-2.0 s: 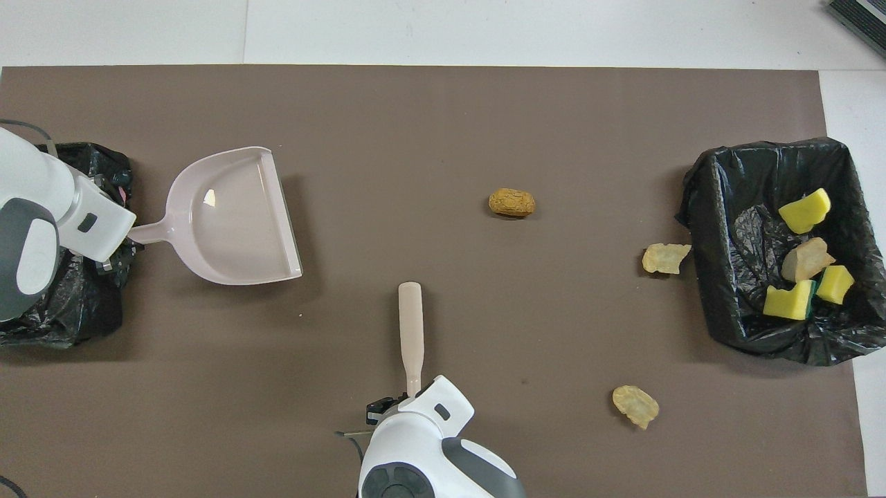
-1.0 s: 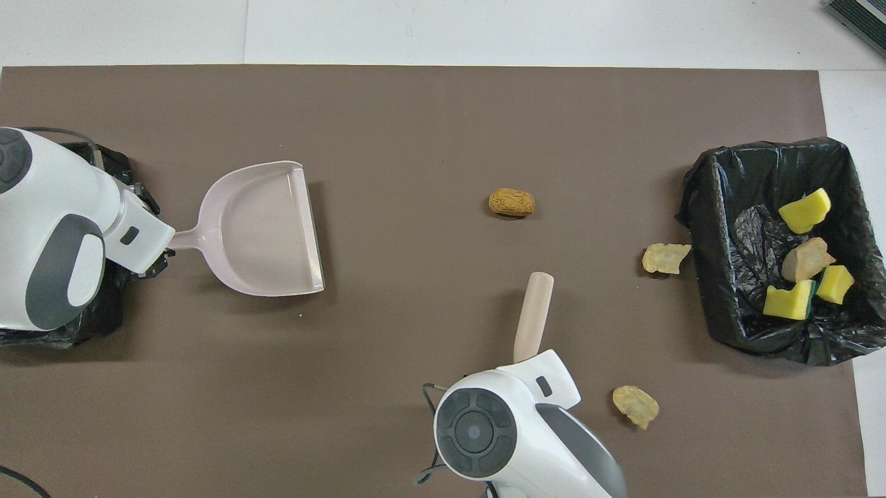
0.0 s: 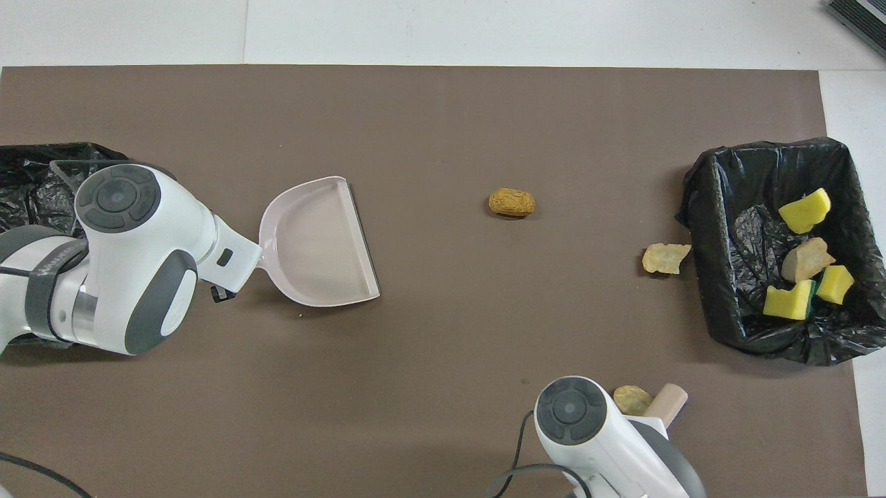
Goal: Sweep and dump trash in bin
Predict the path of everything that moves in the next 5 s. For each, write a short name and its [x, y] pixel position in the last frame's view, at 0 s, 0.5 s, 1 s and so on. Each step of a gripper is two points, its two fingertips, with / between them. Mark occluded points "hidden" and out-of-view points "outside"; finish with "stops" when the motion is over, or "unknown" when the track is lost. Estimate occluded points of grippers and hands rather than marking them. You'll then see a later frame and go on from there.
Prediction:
pale pink dustpan: [303, 245] [303, 246] [315, 246] [337, 247] [352, 252] [357, 253] [357, 253] [366, 261] stops
beige hand brush: [631, 445] [575, 396] [557, 334] [587, 305] [676, 297] [666, 297] [595, 300] [503, 300] [426, 304] [456, 287] [525, 253]
pale yellow oval food scrap: [634, 403] [583, 342] [541, 292] [519, 282] [519, 282] [519, 282] [519, 282] [478, 287] [400, 303] [390, 299] [381, 289]
pale yellow jagged food scrap: [666, 257] [666, 257] [666, 257] [666, 256] [666, 253] [630, 251] [557, 257] [482, 248] [398, 250] [389, 248] [385, 245]
robot's left gripper: [233, 275]/[228, 258] [233, 275]/[228, 259] [238, 271]/[232, 255] [276, 283]/[270, 267] [295, 292]/[288, 276] [295, 292]/[288, 276] [295, 292]/[288, 277] [303, 299]/[296, 283] [307, 305]/[300, 289] [310, 305]/[302, 290] [316, 306]/[307, 291]
robot's right gripper: [613, 489]/[600, 477] [566, 430]/[553, 422] [539, 361]/[525, 357] [595, 328]/[579, 325] [708, 320]/[692, 319] [694, 320]/[678, 321] [600, 328]/[585, 330] [511, 331]/[497, 330] [427, 339]/[413, 337] [434, 326]/[420, 325] [551, 277]/[536, 277]

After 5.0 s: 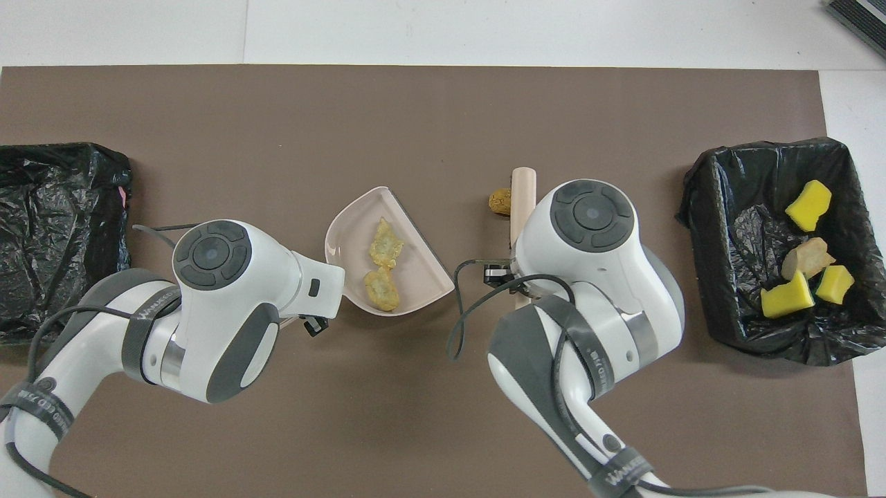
pale pink dustpan: [371, 259] [372, 256] [372, 257] [367, 251] [350, 222] [302, 198] [180, 201] [29, 247] [10, 284] [8, 288] hidden
beige hand brush: [522, 255] [577, 222] [486, 251] [453, 276] [478, 286] [466, 329] [414, 384] [399, 408] stops
golden brown nugget: [511, 203] [511, 203] [437, 224] [389, 242] [364, 210] [315, 186] [198, 185] [32, 230] hidden hidden [67, 219]
pale yellow oval food scrap: [381, 289] [382, 286] [382, 288] [371, 280] [354, 243] [306, 222] [188, 222] [21, 268] hidden hidden [38, 256]
pale yellow jagged food scrap: [385, 245] [386, 242] [386, 243] [358, 242] [329, 210] [278, 190] [158, 190] [3, 225] hidden hidden [18, 231]
robot's left gripper: [316, 306]/[307, 292] [317, 304]/[308, 290] [317, 305]/[307, 291] [314, 305]/[304, 291] [303, 274]/[291, 262] [240, 252]/[226, 241] [60, 267]/[47, 255] outside outside outside outside
robot's right gripper: [545, 280]/[530, 279] [581, 246]/[567, 249] [505, 276]/[494, 283] [461, 311]/[449, 319] [504, 321]/[489, 327] [453, 389]/[438, 391] [403, 434]/[388, 434] [423, 414]/[373, 416] [489, 354]/[427, 362] [599, 277]/[534, 296] [706, 237]/[644, 259]

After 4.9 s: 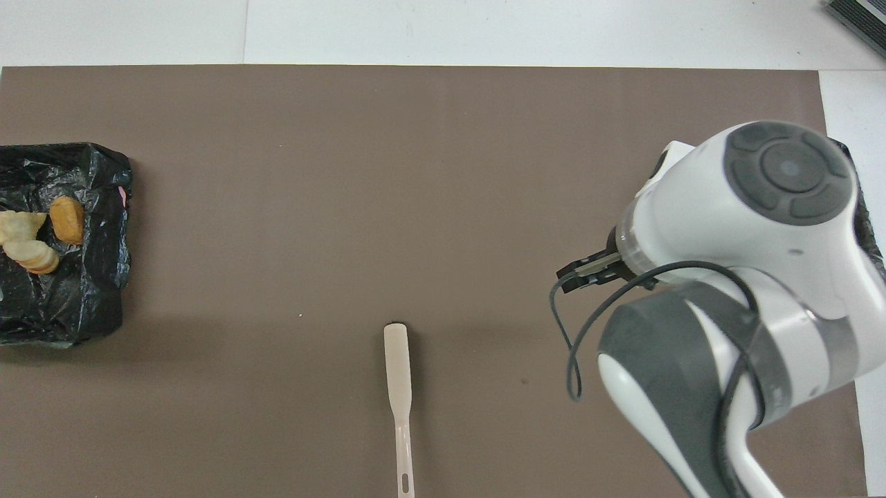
pale pink dustpan: hidden hidden [100, 160] [176, 166] [286, 172] [388, 198] [412, 216] [409, 221] stops
pale yellow oval food scrap: [33, 256] [55, 259] [65, 260] hidden hidden [65, 260] [65, 260] [65, 260] [65, 260] hidden [65, 260]
pale yellow jagged food scrap: [19, 227] [12, 249] [8, 259] hidden hidden [8, 259] [8, 259] [8, 259] [8, 259] hidden [8, 259]
robot's left gripper: outside outside outside [170, 239]/[148, 232] [332, 241]/[311, 240] [401, 257]/[383, 255] [409, 272]/[392, 271] [419, 269]/[379, 271] [357, 225]/[304, 234] [232, 232]/[173, 235] [158, 242]/[87, 242]
robot's right gripper: [687, 241]/[625, 264] [774, 223]/[706, 237] [825, 228]/[756, 235] [867, 229]/[791, 235] stops

